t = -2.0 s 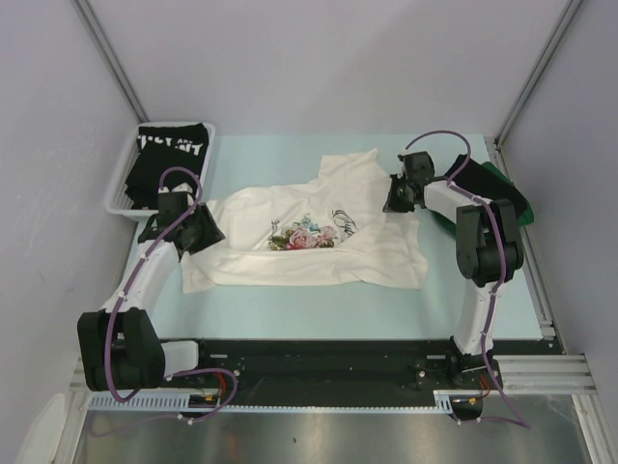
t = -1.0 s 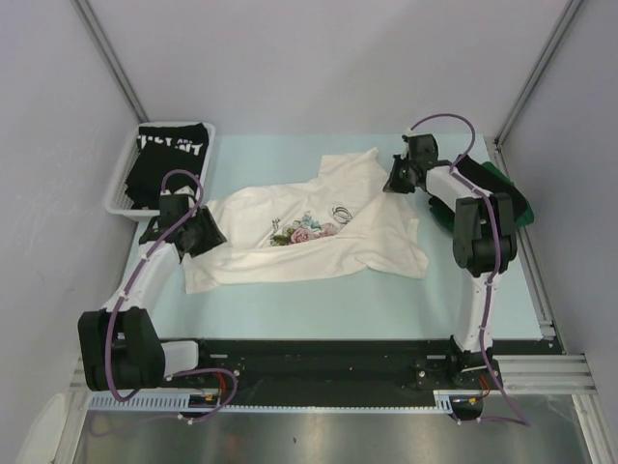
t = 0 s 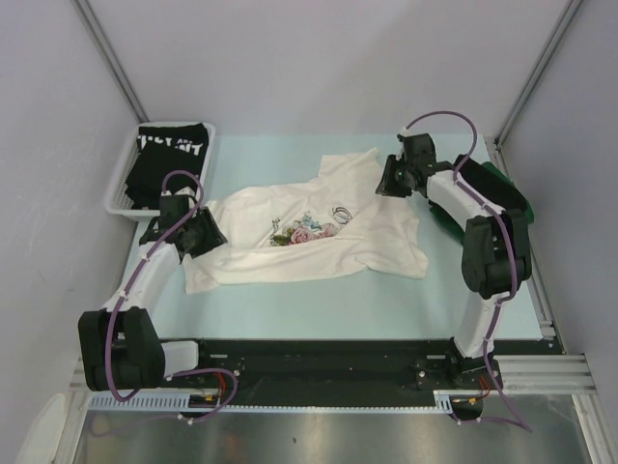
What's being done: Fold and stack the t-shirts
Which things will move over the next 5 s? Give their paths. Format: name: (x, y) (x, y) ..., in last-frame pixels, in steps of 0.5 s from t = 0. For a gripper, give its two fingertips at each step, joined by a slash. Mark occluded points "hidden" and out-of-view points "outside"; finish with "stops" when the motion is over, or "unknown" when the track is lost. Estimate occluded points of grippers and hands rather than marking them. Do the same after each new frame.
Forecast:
robot's right gripper: (377, 192)/(381, 193) (364, 216)/(369, 217) (363, 228)/(368, 229) (363, 234)/(369, 235) (361, 235)/(363, 235) (359, 234)/(359, 234) (358, 218)/(358, 218) (348, 186)/(348, 186) (353, 197)/(356, 198) (365, 203)/(366, 203) (362, 215)/(362, 215)

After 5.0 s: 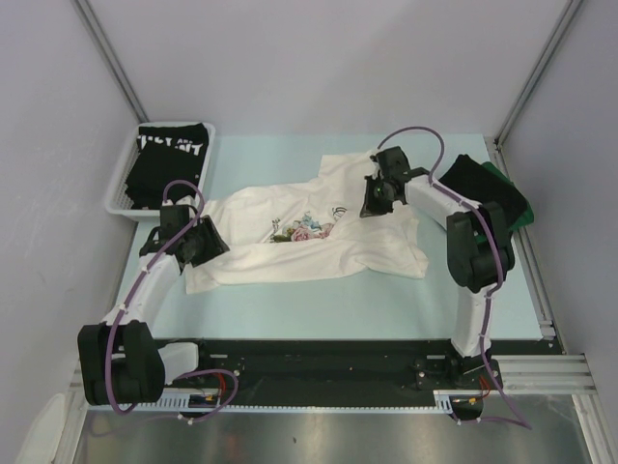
robot's right gripper: (362, 215)/(362, 215) (356, 215)/(356, 215) (349, 197)/(349, 197) (368, 211)/(371, 211) (387, 228)/(406, 230) (408, 248)/(431, 253) (413, 262)/(430, 265) (417, 263)/(418, 263) (422, 274)/(423, 274) (421, 286)/(422, 286) (421, 291)/(422, 292)

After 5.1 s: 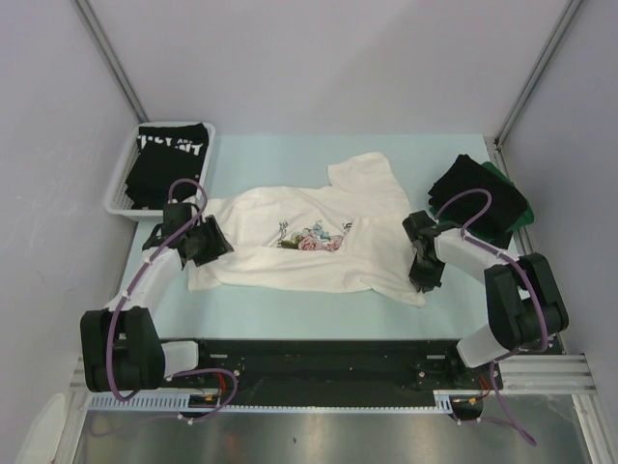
robot's left gripper: (218, 256)/(231, 249) (218, 256)/(232, 249) (218, 254)/(232, 247) (218, 254)/(232, 247) (218, 249)/(232, 242) (217, 251)/(231, 244) (227, 262)/(237, 257) (233, 253)/(244, 248) stops
robot's right gripper: (421, 292)/(422, 292) (420, 296)/(421, 296) (418, 296)/(427, 300) (419, 297)/(436, 302) (412, 247)/(439, 255) (394, 156)/(423, 160) (385, 155)/(411, 158) (372, 159)/(394, 161) (375, 159)/(385, 161) (379, 163)/(379, 163) (380, 157)/(380, 157)

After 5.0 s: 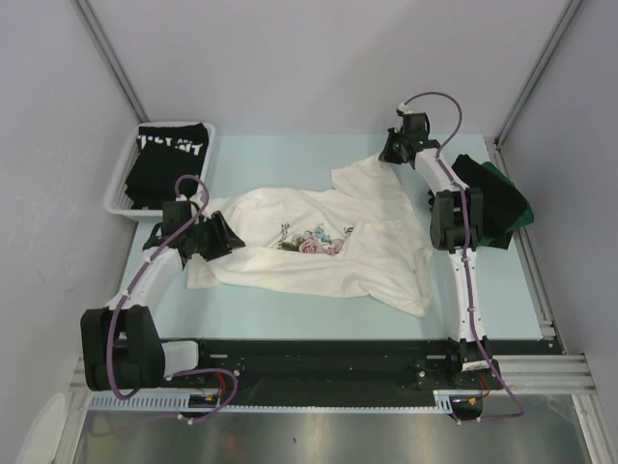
robot's left gripper: (231, 250)/(243, 244) (225, 228)/(238, 222) (220, 225)/(233, 219) (221, 233)/(234, 228) (223, 235)/(235, 230) (225, 232)/(232, 230) (228, 230)/(229, 229) (232, 229)/(232, 229) (229, 216)/(229, 216) (221, 204)/(221, 204) (221, 210)/(221, 210)

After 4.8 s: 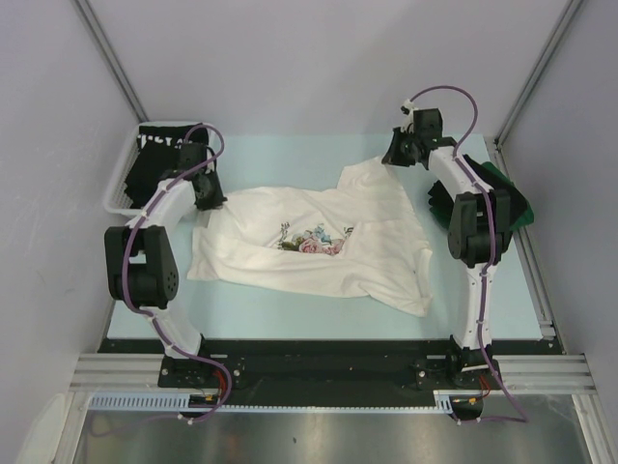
robot's left gripper: (221, 206)/(221, 206) (216, 211)/(218, 210) (212, 201)/(216, 199) (217, 200)/(221, 199) (218, 187)/(222, 186) (220, 188)/(224, 187) (216, 196)/(225, 194) (219, 199)/(227, 197) (221, 196)/(221, 196) (218, 188)/(218, 188) (219, 164)/(219, 164)
robot's right gripper: (384, 161)/(384, 161) (385, 160)/(385, 160) (399, 162)/(399, 162) (421, 151)/(421, 151) (428, 157)/(428, 157) (429, 160)/(429, 160) (427, 158)/(427, 158) (434, 158)/(434, 158) (433, 160)/(433, 160) (434, 163)/(434, 163) (440, 162)/(440, 162)

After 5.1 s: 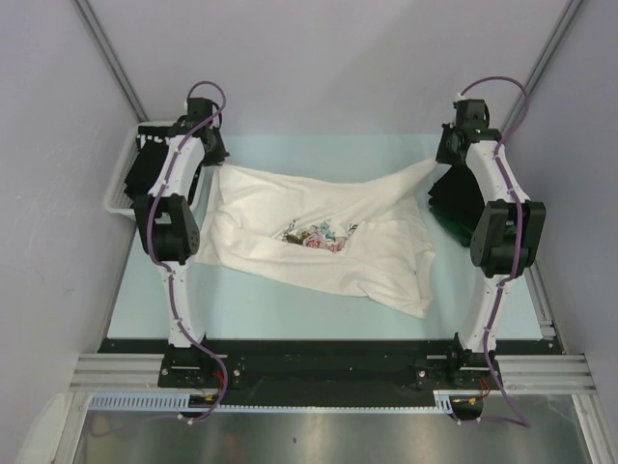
white floral t-shirt: (325, 233) (326, 224) (326, 231) (331, 242) (334, 249) (336, 252) stops
robot's left gripper: (220, 163)/(220, 163) (213, 153)/(213, 153) (209, 163)/(209, 163) (204, 180)/(204, 180) (204, 204)/(204, 204) (206, 223)/(206, 223) (198, 223)/(198, 223) (196, 222)/(197, 222) (189, 218)/(191, 217) (201, 212)/(203, 211) (209, 207)/(210, 206)
robot's right gripper: (441, 161)/(441, 161) (444, 149)/(444, 149) (436, 160)/(436, 160) (427, 196)/(427, 196) (419, 222)/(419, 222) (416, 255)/(416, 255) (432, 263)/(432, 263) (431, 267)/(431, 267) (423, 264)/(434, 269) (388, 232)/(398, 236) (380, 217)/(390, 221)

